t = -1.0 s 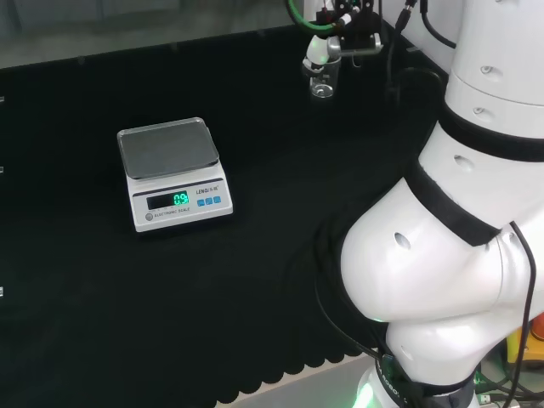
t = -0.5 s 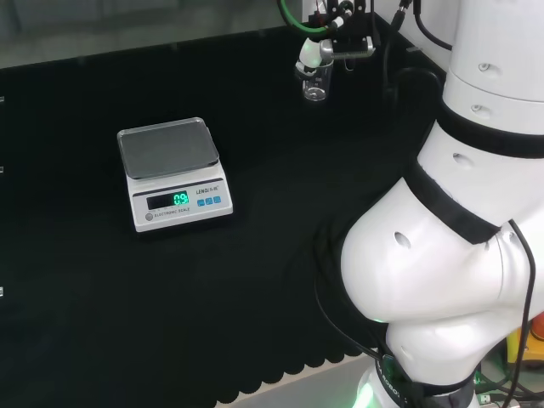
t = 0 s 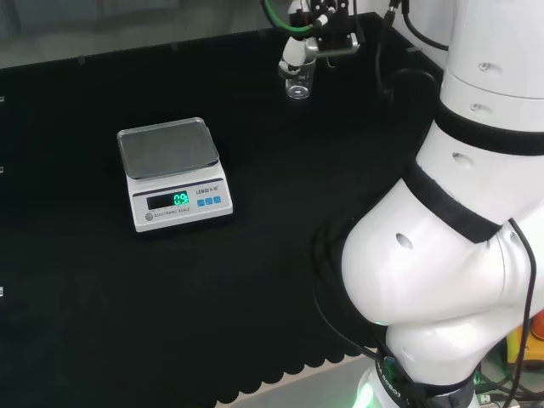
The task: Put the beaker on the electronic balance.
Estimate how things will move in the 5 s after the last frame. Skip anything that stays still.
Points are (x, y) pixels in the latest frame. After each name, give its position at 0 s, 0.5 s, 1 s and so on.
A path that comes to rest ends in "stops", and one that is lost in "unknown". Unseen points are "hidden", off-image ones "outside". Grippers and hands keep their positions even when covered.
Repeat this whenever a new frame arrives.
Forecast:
clear glass beaker: (300, 78) (266, 87) (232, 95) (199, 105) (172, 119) (165, 129) (166, 133) stops
robot's hand: (293, 66) (260, 68) (228, 78) (188, 95) (160, 110) (155, 120) (156, 126) (157, 127) (150, 125) (144, 127) (134, 112)

